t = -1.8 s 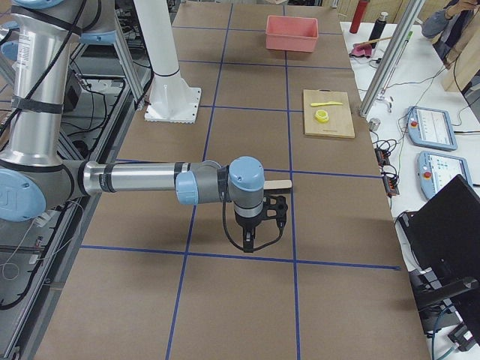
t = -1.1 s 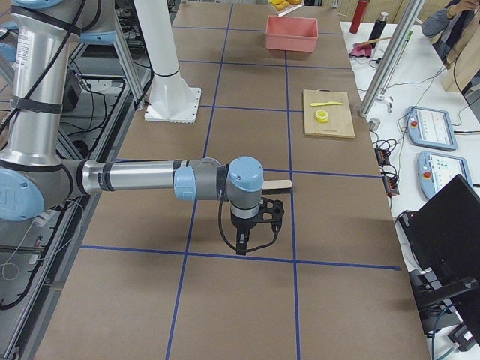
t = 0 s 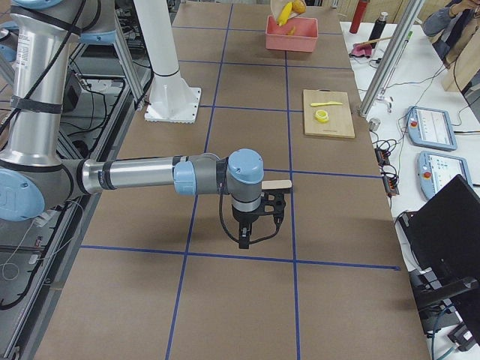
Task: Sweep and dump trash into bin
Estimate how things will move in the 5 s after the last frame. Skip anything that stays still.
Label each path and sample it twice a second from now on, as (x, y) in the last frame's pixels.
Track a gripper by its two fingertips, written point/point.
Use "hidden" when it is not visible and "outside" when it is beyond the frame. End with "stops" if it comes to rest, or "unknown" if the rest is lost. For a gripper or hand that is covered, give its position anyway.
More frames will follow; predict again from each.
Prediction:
beige dustpan: (284, 6) (282, 6) (281, 6) hidden hidden hidden (297, 31) (288, 43) (276, 60) (266, 73) (266, 74)
yellow toy corn: (285, 13) (280, 23) (276, 32) (276, 32) (276, 32) (276, 32) (276, 32) (276, 32) (276, 32) (276, 32) hidden
brown toy potato: (299, 7) (302, 20) (305, 32) (305, 32) (305, 32) (305, 32) hidden hidden hidden (305, 32) (305, 32)
robot's left gripper: outside outside outside outside outside outside (291, 6)/(286, 7) (278, 39)/(272, 39) (268, 55)/(263, 54) (268, 59)/(263, 59) (269, 61)/(264, 60)

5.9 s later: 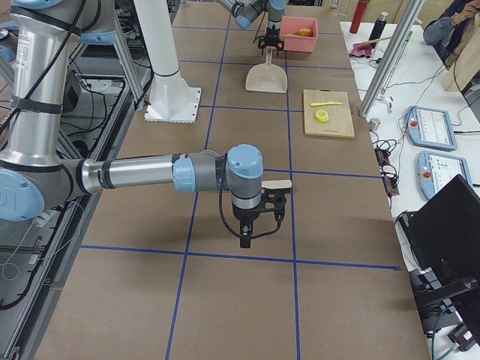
robot's left gripper: (274, 59)/(261, 57) (279, 49)/(265, 50) (285, 33)/(272, 38) (286, 16)/(277, 24) outside/(284, 1) outside outside outside/(277, 1) stops
robot's right gripper: (249, 221)/(247, 246) (249, 221)/(247, 246) (249, 221)/(247, 246) (249, 221)/(247, 246) (249, 220)/(247, 245) (249, 220)/(247, 245) (249, 221)/(247, 246) (249, 221)/(247, 246) (251, 211)/(250, 236) (252, 204)/(252, 229) (251, 202)/(252, 227)

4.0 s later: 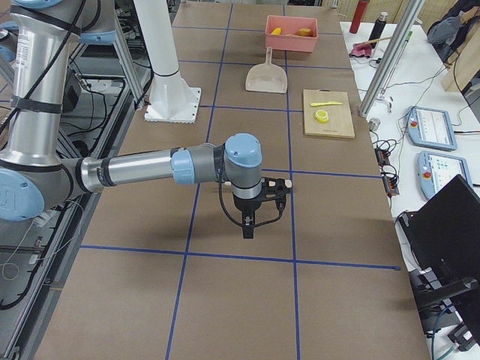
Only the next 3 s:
robot's right gripper: (251, 212)/(250, 237) (252, 205)/(252, 229) (251, 202)/(252, 227) (248, 204)/(251, 228) stops

